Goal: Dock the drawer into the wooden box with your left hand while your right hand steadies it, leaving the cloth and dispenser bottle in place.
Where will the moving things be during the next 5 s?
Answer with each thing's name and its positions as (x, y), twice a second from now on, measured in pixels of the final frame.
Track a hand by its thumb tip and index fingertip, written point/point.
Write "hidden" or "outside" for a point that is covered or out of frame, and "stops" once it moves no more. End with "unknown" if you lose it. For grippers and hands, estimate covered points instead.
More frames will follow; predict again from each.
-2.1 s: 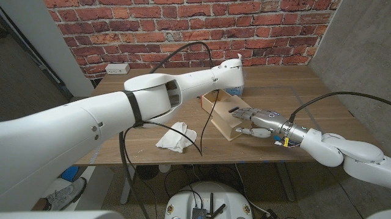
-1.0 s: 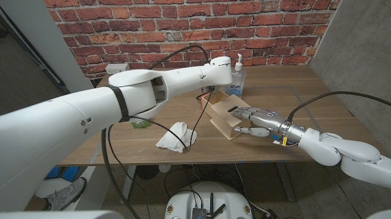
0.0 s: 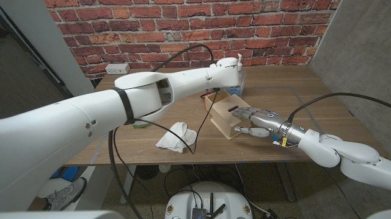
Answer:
left robot hand: (216, 86)/(206, 93) (217, 86)/(207, 93) (218, 86)/(208, 94) (220, 87)/(210, 94) (221, 87)/(211, 94) (222, 87)/(211, 94) (222, 85)/(211, 92) (223, 83)/(212, 90) (223, 81)/(214, 87) (224, 83)/(216, 84) (222, 80)/(217, 78)

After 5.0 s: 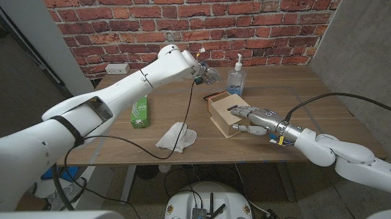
left robot hand: (222, 80)/(217, 78) (216, 75)/(220, 74) (209, 74)/(216, 72) (208, 76)/(215, 74) (206, 78)/(213, 76) (205, 80)/(212, 77) (206, 82)/(213, 80) (207, 85)/(214, 82) (209, 87)/(215, 84) (211, 87)/(217, 84) (212, 88)/(220, 88)

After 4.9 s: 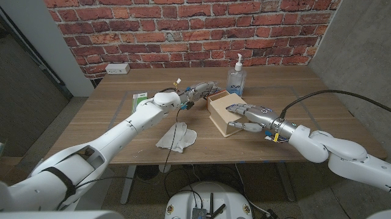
left robot hand: (212, 88)/(220, 88) (214, 88)/(223, 89) (215, 88)/(225, 89) (217, 88)/(225, 89) (218, 89)/(227, 89) (219, 90)/(229, 90) (220, 90)/(230, 91) (220, 91)/(230, 92) (220, 90)/(230, 91) (217, 89)/(227, 90) (214, 87)/(224, 88)

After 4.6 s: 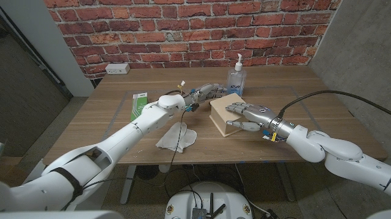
left robot hand: (217, 88)/(227, 89) (213, 87)/(223, 88) (209, 86)/(218, 85) (204, 84)/(213, 83) (199, 82)/(208, 81) (195, 80)/(204, 78) (191, 78)/(200, 76) (187, 77)/(195, 74) (182, 76)/(189, 72) (177, 77)/(183, 73) (173, 78)/(178, 74)
right robot hand: (226, 122)/(225, 108) (226, 122)/(225, 108) (225, 122)/(225, 107) (226, 120)/(225, 105) (228, 116)/(227, 101) (231, 109)/(232, 95) (236, 102)/(238, 89) (242, 94)/(244, 83) (248, 86)/(249, 77) (254, 79)/(255, 71) (259, 76)/(260, 69)

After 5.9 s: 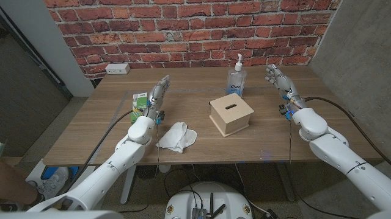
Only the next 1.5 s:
right robot hand: (267, 69)/(269, 64) (264, 71)/(267, 65) (262, 72)/(265, 67) (260, 74)/(263, 69)

